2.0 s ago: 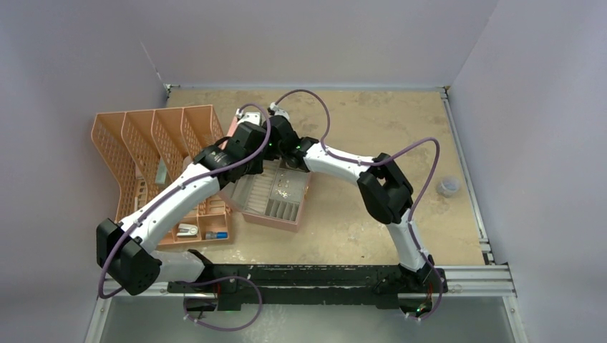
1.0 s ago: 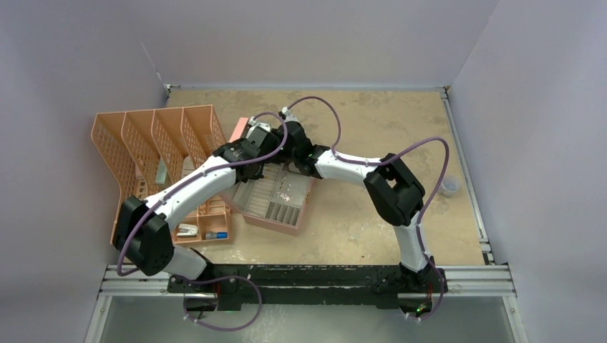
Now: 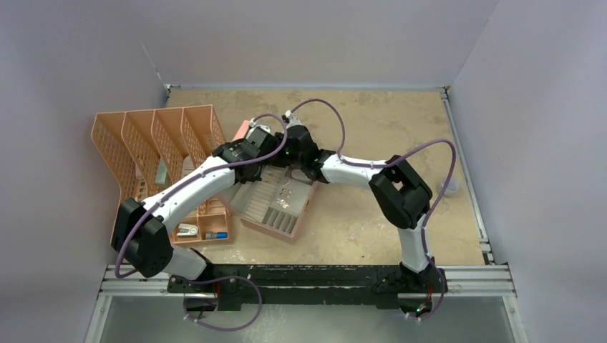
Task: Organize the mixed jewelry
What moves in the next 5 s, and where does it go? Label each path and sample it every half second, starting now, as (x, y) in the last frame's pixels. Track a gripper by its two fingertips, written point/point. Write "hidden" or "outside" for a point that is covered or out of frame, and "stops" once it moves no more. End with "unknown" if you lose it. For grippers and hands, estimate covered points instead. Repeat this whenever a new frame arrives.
pink jewelry box: (269, 190) (268, 196) (267, 196) (267, 195) (265, 194) (264, 193) (263, 193) (262, 193) (263, 196) (265, 202) (265, 202)
robot's right gripper: (260, 159)/(260, 159) (262, 163)/(262, 163) (257, 165)/(257, 165) (260, 159)/(261, 159) (259, 154)/(263, 155) (249, 160)/(254, 161) (249, 160)/(254, 161) (248, 162)/(248, 162) (258, 166)/(258, 166) (260, 171)/(260, 171) (255, 165)/(256, 165)

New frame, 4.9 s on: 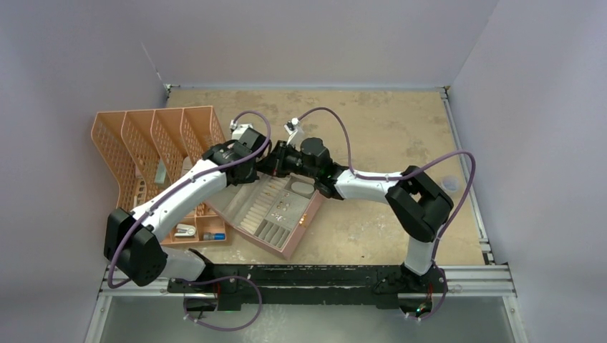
pink jewelry box: (265, 202) (267, 203) (267, 203) (267, 203) (268, 203) (275, 207) (279, 211) stops
robot's left gripper: (242, 177)/(245, 176) (258, 173)/(261, 173) (263, 173)/(275, 175) (226, 156)/(253, 157) (237, 164)/(261, 165) (260, 172)/(279, 176) (275, 185)/(291, 189) (261, 200)/(280, 201) (253, 208)/(273, 207) stops
robot's right gripper: (254, 165)/(254, 165) (271, 161)/(272, 161) (279, 163)/(283, 164) (286, 166)/(293, 167) (287, 168)/(294, 169) (288, 172)/(295, 173) (302, 176)/(310, 178) (333, 192)/(343, 196) (321, 193)/(331, 195) (319, 194)/(324, 196) (320, 195)/(324, 196)

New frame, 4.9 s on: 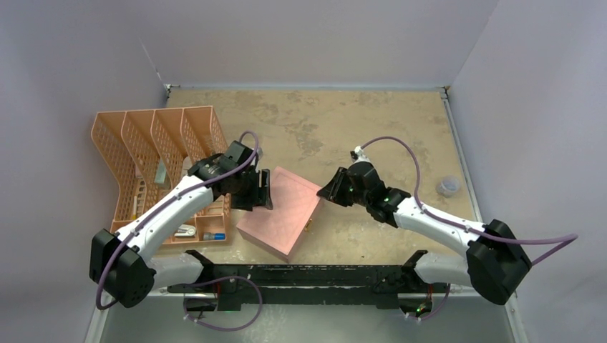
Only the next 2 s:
robot's right gripper: (320, 195)/(324, 197) (323, 188)/(335, 189) (311, 208)/(320, 207) (312, 214)/(317, 213) (309, 208)/(318, 207)

